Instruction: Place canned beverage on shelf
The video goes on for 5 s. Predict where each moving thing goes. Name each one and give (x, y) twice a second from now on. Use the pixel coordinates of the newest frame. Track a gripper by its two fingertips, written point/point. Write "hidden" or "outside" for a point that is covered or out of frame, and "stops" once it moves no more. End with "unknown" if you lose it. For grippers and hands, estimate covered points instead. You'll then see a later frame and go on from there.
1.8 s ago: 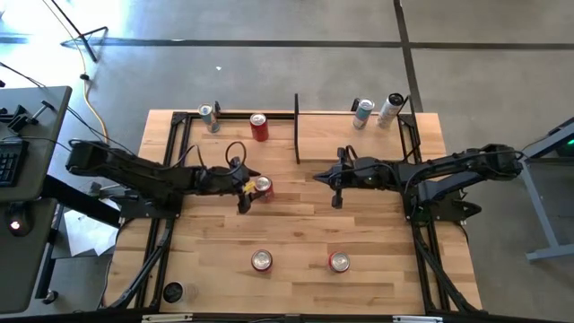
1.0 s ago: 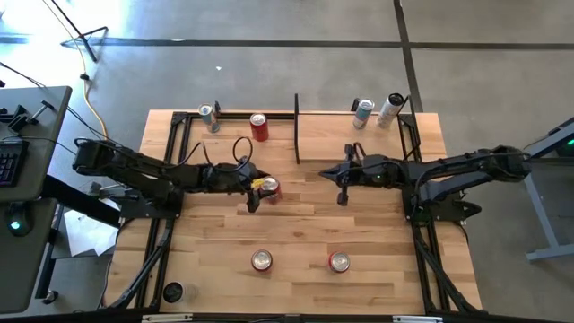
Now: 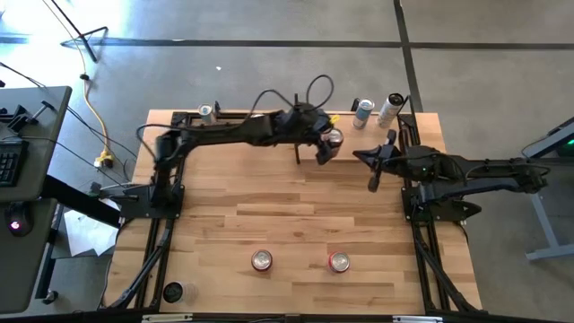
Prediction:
red soda can with white lettering: (332, 143) (342, 141) (337, 135) (337, 135) (337, 135) (337, 135) (337, 134) (338, 129) (338, 126) stops
robot's left gripper: (333, 126)/(340, 140) (341, 126)/(349, 138) (337, 119)/(346, 131) (337, 117)/(346, 132) (327, 127)/(331, 137) (286, 156)/(287, 160) (263, 162)/(264, 164) stops
robot's right gripper: (354, 152)/(354, 152) (355, 151)/(355, 151) (355, 151)/(355, 151) (356, 152)/(356, 152) (350, 160)/(350, 160) (339, 157)/(339, 157) (337, 141)/(337, 141) (341, 133)/(341, 133) (343, 126)/(343, 126) (339, 133)/(339, 133) (331, 128)/(331, 128)

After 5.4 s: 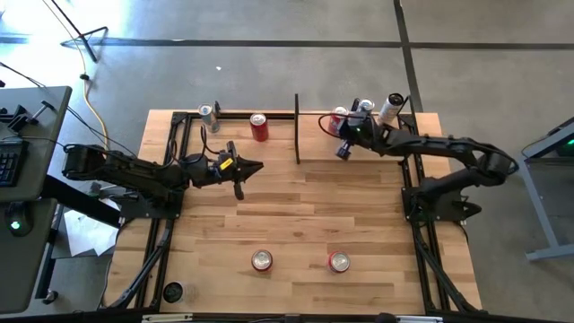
robot's left gripper: (263, 164)/(264, 165) (263, 164)/(264, 165) (264, 168)/(264, 170) (264, 170)/(265, 171) (264, 175)/(264, 176) (264, 176)/(264, 178) (264, 182)/(264, 183) stops
robot's right gripper: (338, 129)/(338, 129) (339, 125)/(339, 125) (339, 125)/(339, 125) (317, 151)/(317, 151) (314, 165)/(314, 165) (312, 170)/(312, 170) (309, 180)/(309, 180) (315, 191)/(316, 181) (331, 222)/(331, 206) (345, 238)/(345, 222) (345, 251)/(346, 235)

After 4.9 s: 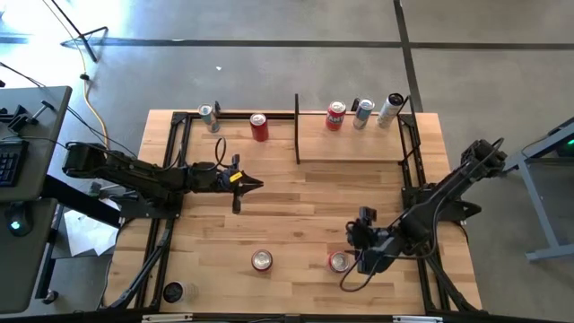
red soda can: (259, 127) (259, 127) (259, 127) (259, 127) (259, 127) (259, 127) (259, 129) (256, 135) (256, 146) (265, 171) (289, 180)
robot's left gripper: (264, 184)/(264, 185) (262, 171)/(262, 171) (263, 154)/(263, 154) (250, 127)/(250, 127) (254, 116)/(257, 120) (252, 114)/(262, 126) (252, 113)/(262, 125) (253, 119)/(260, 128) (248, 131)/(253, 141) (261, 164)/(265, 177) (285, 164)/(288, 177)
robot's right gripper: (346, 250)/(347, 235) (334, 231)/(335, 220) (317, 204)/(317, 203) (321, 186)/(321, 186) (341, 156)/(341, 156) (340, 160)/(340, 160) stops

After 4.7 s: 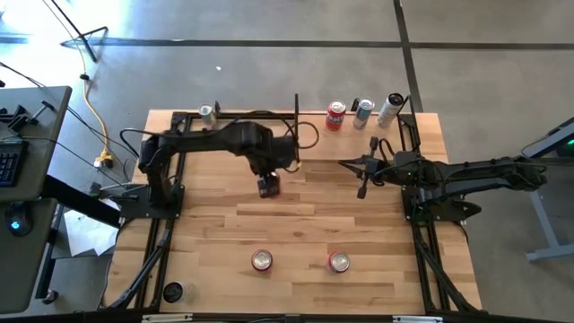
red soda can: (270, 183) (301, 178) (311, 157) (318, 140) (315, 134) (310, 135) stops
robot's left gripper: (268, 169)/(271, 182) (295, 161)/(297, 174) (307, 150)/(308, 163) (308, 118)/(311, 131) (307, 120)/(311, 132) (308, 118)/(312, 132) (317, 105)/(320, 113) (295, 120)/(295, 120) (253, 140)/(253, 140) stops
robot's right gripper: (339, 161)/(339, 161) (339, 161)/(339, 161) (339, 162)/(339, 162) (339, 162)/(339, 162) (339, 163)/(339, 163) (339, 163)/(339, 163) (338, 166)/(338, 166) (315, 164)/(315, 164) (293, 144)/(293, 144) (296, 144)/(296, 144) (302, 141)/(302, 141)

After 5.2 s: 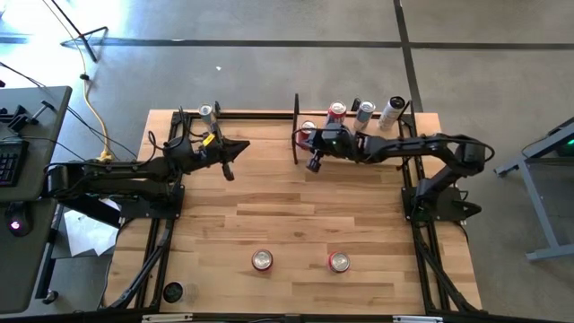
red soda can: (307, 135) (309, 127) (312, 121) stops
robot's left gripper: (250, 142)/(250, 142) (250, 142)/(250, 142) (250, 142)/(250, 142) (250, 142)/(250, 142) (251, 144)/(251, 144) (251, 144)/(251, 144) (251, 146)/(251, 146) (255, 161)/(255, 161) (234, 190)/(234, 190) (208, 226)/(208, 226) (191, 277)/(191, 277)
robot's right gripper: (303, 141)/(303, 141) (307, 129)/(307, 129) (310, 122)/(310, 122) (309, 120)/(309, 120) (314, 125)/(314, 125) (317, 120)/(317, 120) (314, 122)/(314, 122) (311, 155)/(311, 155) (313, 164)/(313, 164) (314, 166)/(314, 166) (314, 169)/(314, 169)

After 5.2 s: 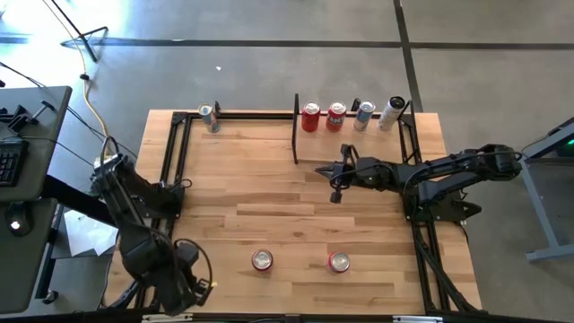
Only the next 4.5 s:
tall white can with black lid: hidden hidden hidden hidden (191, 284) (217, 249) (250, 205) (276, 170) hidden hidden
robot's left gripper: (183, 290)/(187, 292) (168, 294)/(187, 302) (163, 291)/(185, 298) (165, 289)/(184, 295) (169, 274)/(184, 282) (215, 222)/(224, 235) (251, 169)/(255, 182) (274, 158)/(272, 171) (281, 170)/(276, 184) (281, 168)/(276, 184)

